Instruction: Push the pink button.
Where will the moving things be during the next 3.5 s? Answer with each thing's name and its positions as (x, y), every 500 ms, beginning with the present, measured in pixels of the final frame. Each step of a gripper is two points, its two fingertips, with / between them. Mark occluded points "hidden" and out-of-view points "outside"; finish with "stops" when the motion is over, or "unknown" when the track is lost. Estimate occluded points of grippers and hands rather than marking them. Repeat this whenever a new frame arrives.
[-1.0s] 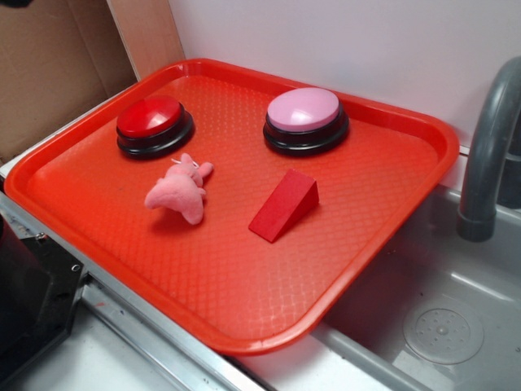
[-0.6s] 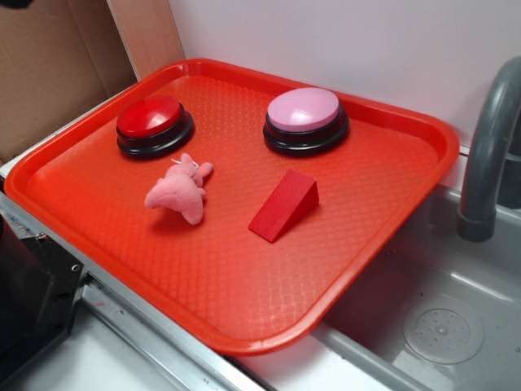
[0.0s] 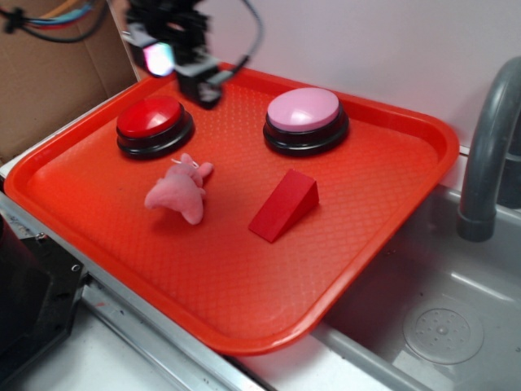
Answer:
robot's right gripper: (174, 83)/(214, 108) (244, 88)/(285, 109) (277, 95)/(317, 119) (272, 101)/(311, 125) (228, 68)/(264, 90) (199, 70)/(231, 93) (175, 73)/(210, 95) (155, 62)/(190, 86)

